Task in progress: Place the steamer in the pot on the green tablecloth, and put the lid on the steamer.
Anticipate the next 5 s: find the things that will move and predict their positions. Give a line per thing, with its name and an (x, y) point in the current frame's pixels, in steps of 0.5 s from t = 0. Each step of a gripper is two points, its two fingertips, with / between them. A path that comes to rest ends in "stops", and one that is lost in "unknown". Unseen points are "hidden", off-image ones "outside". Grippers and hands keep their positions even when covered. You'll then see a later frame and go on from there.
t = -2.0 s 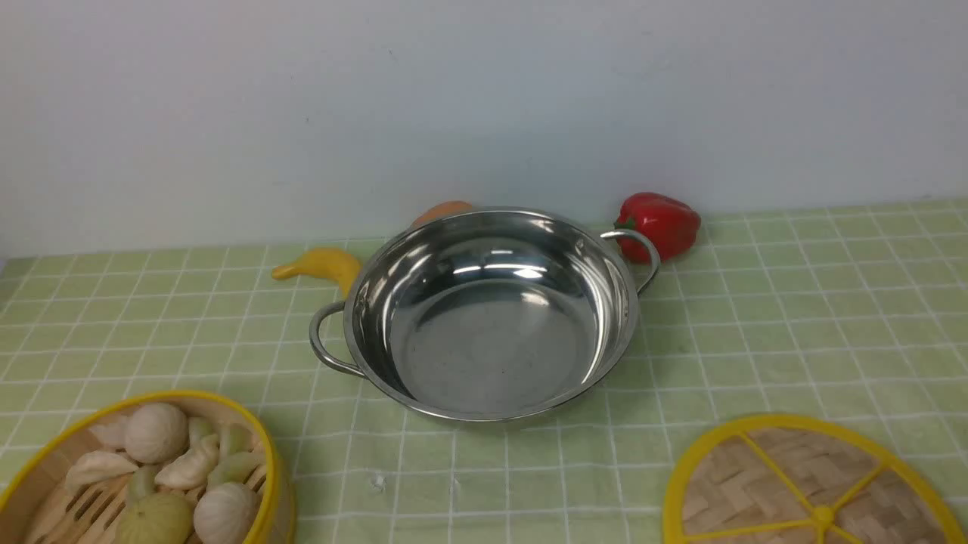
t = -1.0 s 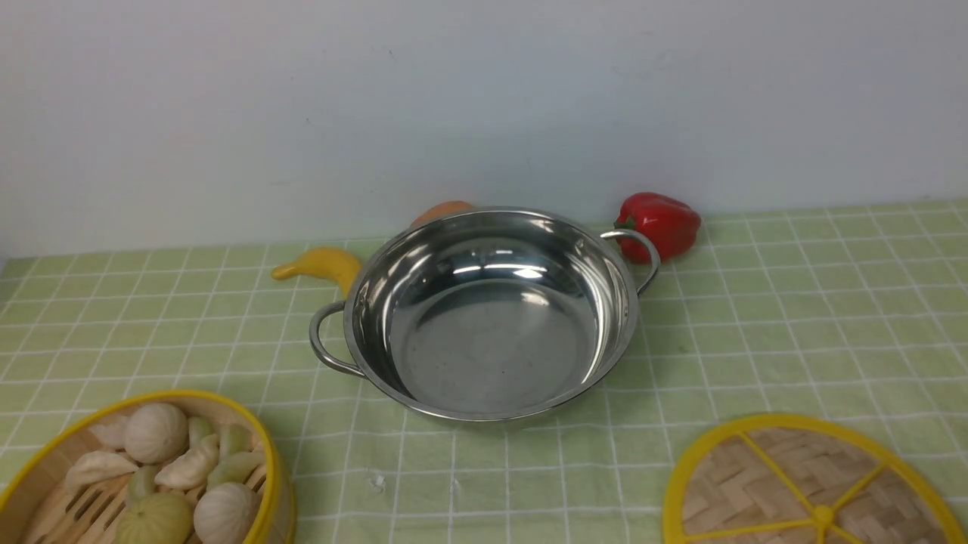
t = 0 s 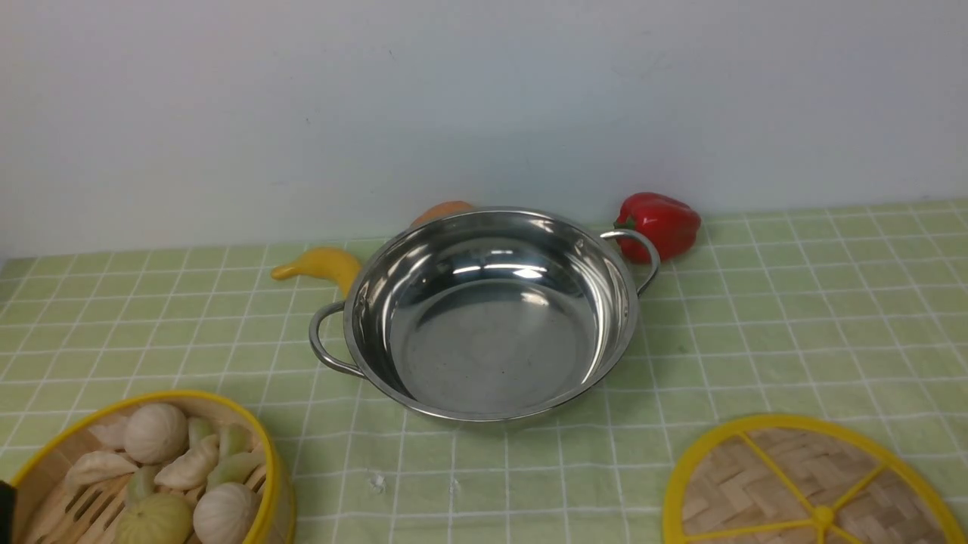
bamboo steamer with dumplings: (139, 502) (139, 502) (139, 502) (139, 502) (139, 502) (139, 502) (139, 502) (139, 502) (137, 502) (129, 474) (110, 350)
robot's left gripper: outside/(10, 492) outside outside outside outside outside outside outside outside outside (127, 458)/(131, 465)

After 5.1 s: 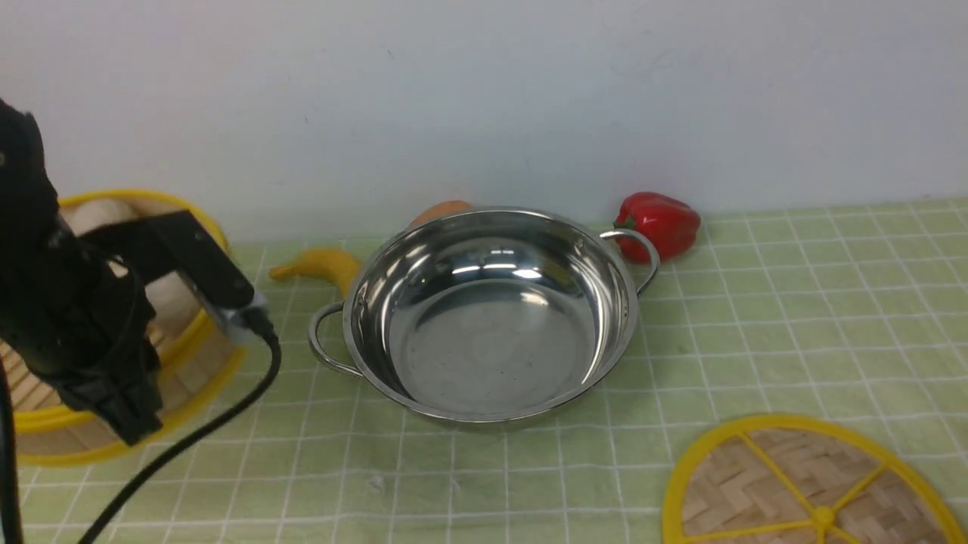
bamboo steamer with dumplings: (106, 325) (228, 306) (351, 288) (473, 269) (492, 313) stops
robot's left gripper: (134, 404)/(138, 410) (329, 283)/(331, 290) (456, 309)/(457, 316) (478, 346)/(479, 352) (498, 390)/(499, 396) (494, 374)/(501, 410) (454, 204)/(470, 231) (369, 66)/(369, 66) (350, 76)/(352, 77) outside/(1, 261) outside

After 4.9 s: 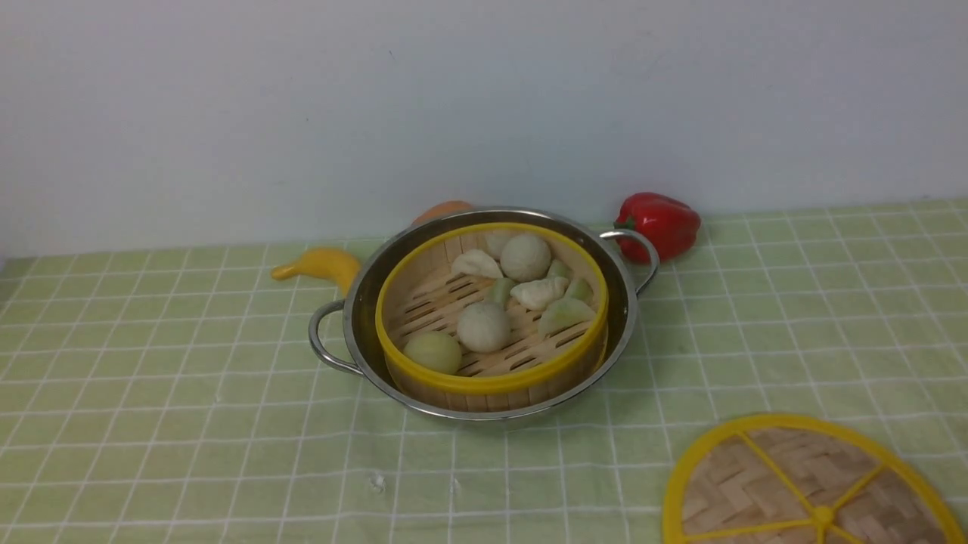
robot's right gripper: outside outside outside outside outside outside outside (933, 516)/(963, 494) (845, 482)/(872, 464) (816, 509)/(842, 493) (821, 531)/(846, 515)

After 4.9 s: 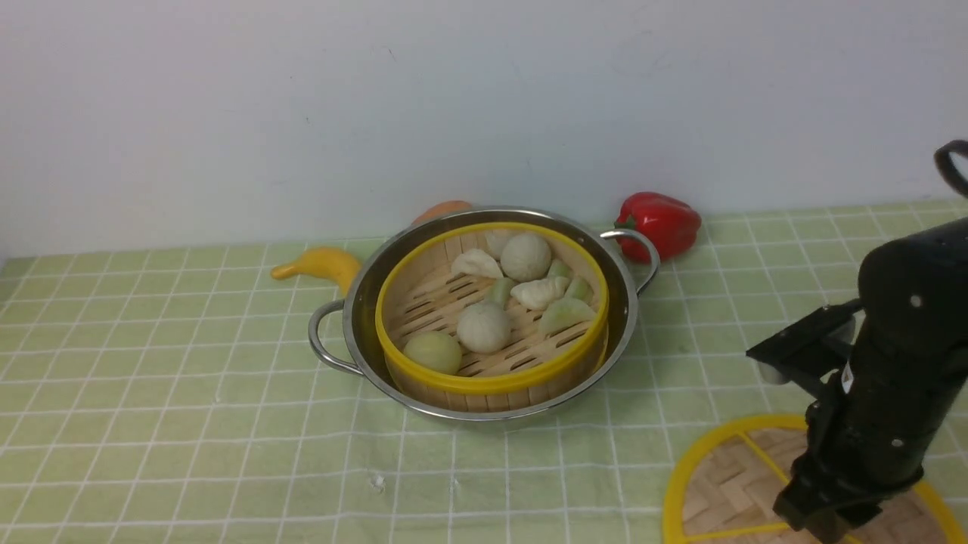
yellow-rimmed woven lid: (823, 527) (830, 529) (693, 284) (511, 242) (502, 262) (493, 273) (488, 280) (487, 297) stops
robot's right gripper: (817, 529)/(843, 513) (832, 529)/(848, 520) (740, 276)/(757, 266) (536, 226)/(548, 212) (509, 244)/(520, 231) (504, 253)/(514, 240) (491, 259)/(501, 246) (486, 272)/(495, 260) (480, 270)/(496, 248) (513, 101)/(532, 84) outside

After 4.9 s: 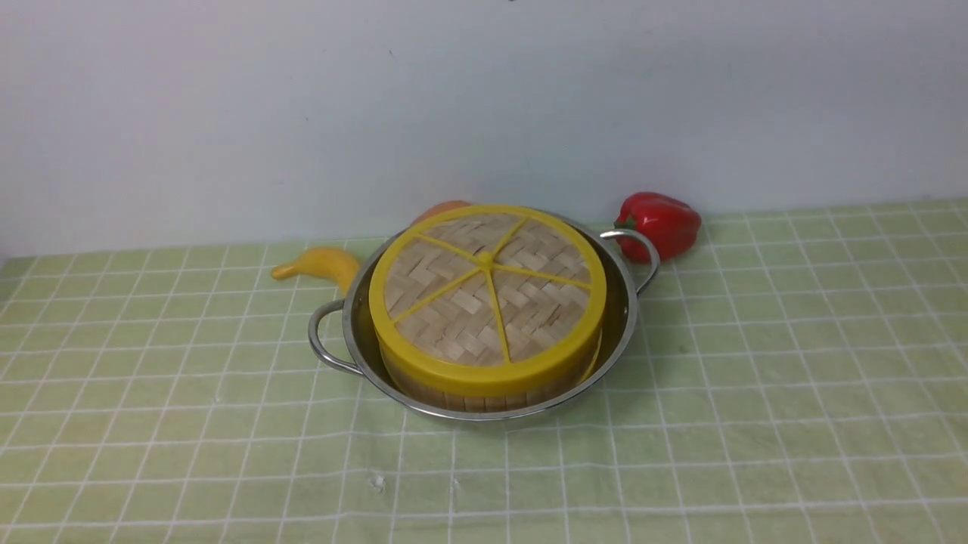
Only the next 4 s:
robot's right gripper: outside (615, 10)/(619, 9) outside outside outside outside outside outside outside

